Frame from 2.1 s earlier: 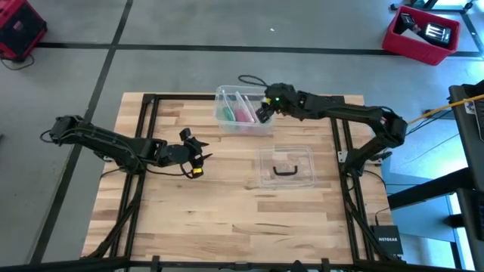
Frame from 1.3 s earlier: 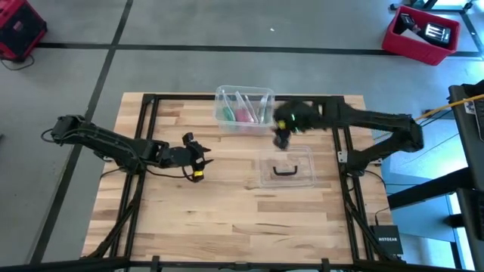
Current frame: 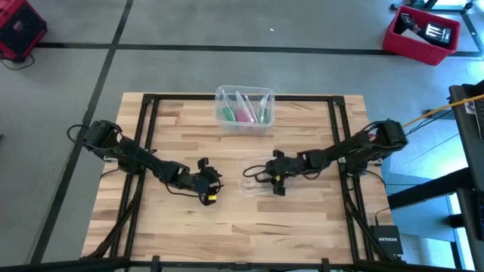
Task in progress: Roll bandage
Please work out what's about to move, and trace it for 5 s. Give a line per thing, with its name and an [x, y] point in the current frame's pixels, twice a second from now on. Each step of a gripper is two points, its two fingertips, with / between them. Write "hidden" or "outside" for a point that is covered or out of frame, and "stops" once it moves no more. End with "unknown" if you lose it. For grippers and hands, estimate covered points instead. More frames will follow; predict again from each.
clear plastic lid with black handle: [268, 175] [267, 175] [267, 175] [267, 175] [265, 176] [263, 175] [261, 172] [255, 168] [247, 154] [242, 129] [237, 110]
robot's left gripper: [222, 177]/[223, 185] [225, 172]/[228, 180] [228, 175]/[231, 183] [229, 173]/[231, 181] [228, 173]/[231, 181] [229, 174]/[231, 182] [231, 175]/[233, 183] [223, 176]/[225, 185] [210, 162]/[213, 172] [210, 153]/[212, 163] [232, 133]/[235, 144]
robot's right gripper: [264, 180]/[264, 173] [289, 170]/[291, 163] [299, 175]/[307, 169] [296, 174]/[304, 170] [288, 175]/[296, 171] [283, 178]/[288, 171] [277, 179]/[279, 173] [274, 175]/[274, 174] [268, 162]/[268, 161] [271, 129]/[271, 128] [263, 116]/[263, 115]

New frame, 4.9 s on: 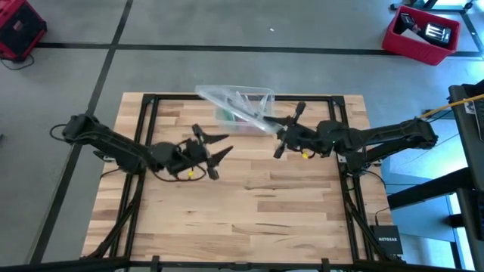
clear plastic lid with black handle: [238, 109] [232, 114] [226, 119] [226, 120] [223, 121] [213, 100] [214, 90] [228, 95] [235, 100] [241, 104] [241, 108]
robot's left gripper: [228, 138]/[233, 148] [230, 113]/[230, 121] [233, 116]/[232, 126] [232, 120]/[231, 125] [227, 123]/[227, 124] [213, 101]/[213, 102] [208, 95]/[209, 96] [219, 91]/[219, 92] [228, 91]/[228, 92] [241, 98]/[241, 99] [246, 105]/[245, 107]
robot's right gripper: [264, 119]/[264, 118] [258, 120]/[259, 119] [252, 124]/[253, 123] [252, 124]/[252, 122] [257, 123]/[262, 113] [279, 132]/[283, 121] [278, 121]/[282, 112] [282, 114]/[287, 107] [271, 114]/[276, 108] [268, 118]/[272, 112] [268, 118]/[272, 112]

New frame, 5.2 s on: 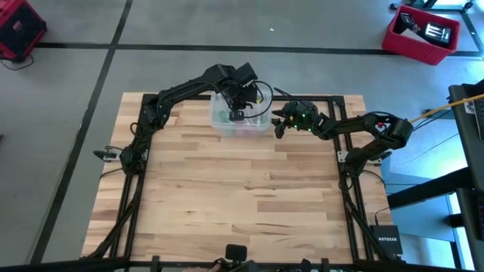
robot's left gripper: [244, 107]/[243, 108] [245, 106]/[244, 111] [244, 93]/[242, 103] [224, 95]/[224, 102] [207, 123]/[207, 124] [197, 130]/[197, 130] [192, 139]/[192, 139] [185, 140]/[185, 140] [187, 144]/[187, 144] stops
robot's right gripper: [268, 118]/[272, 112] [268, 118]/[272, 112] [269, 116]/[274, 110] [278, 118]/[281, 111] [277, 140]/[277, 138] [294, 138]/[294, 138] [298, 140]/[298, 140] stops

